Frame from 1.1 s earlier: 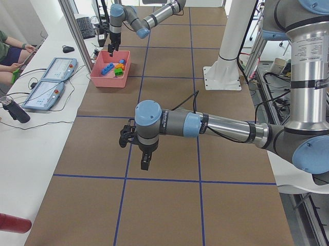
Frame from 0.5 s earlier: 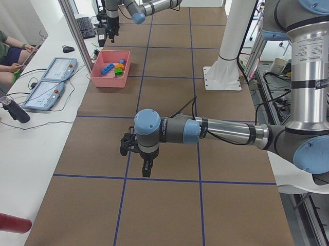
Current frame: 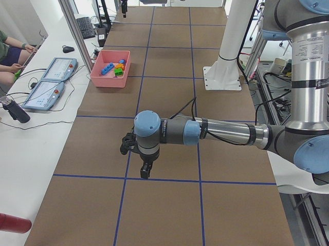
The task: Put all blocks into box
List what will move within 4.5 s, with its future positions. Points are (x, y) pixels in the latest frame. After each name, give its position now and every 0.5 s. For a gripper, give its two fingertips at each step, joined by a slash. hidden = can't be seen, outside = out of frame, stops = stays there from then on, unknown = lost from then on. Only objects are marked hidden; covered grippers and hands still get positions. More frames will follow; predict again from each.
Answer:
robot's left gripper: (147, 175)/(154, 157) (148, 176)/(154, 158) (147, 175)/(154, 157) (147, 175)/(154, 157) (152, 178)/(158, 160) (154, 180)/(160, 161) (155, 179)/(160, 161) (156, 179)/(162, 160) stops
robot's right gripper: (126, 18)/(127, 13) (147, 7)/(146, 2) (165, 5)/(163, 0) (173, 6)/(171, 1) stops

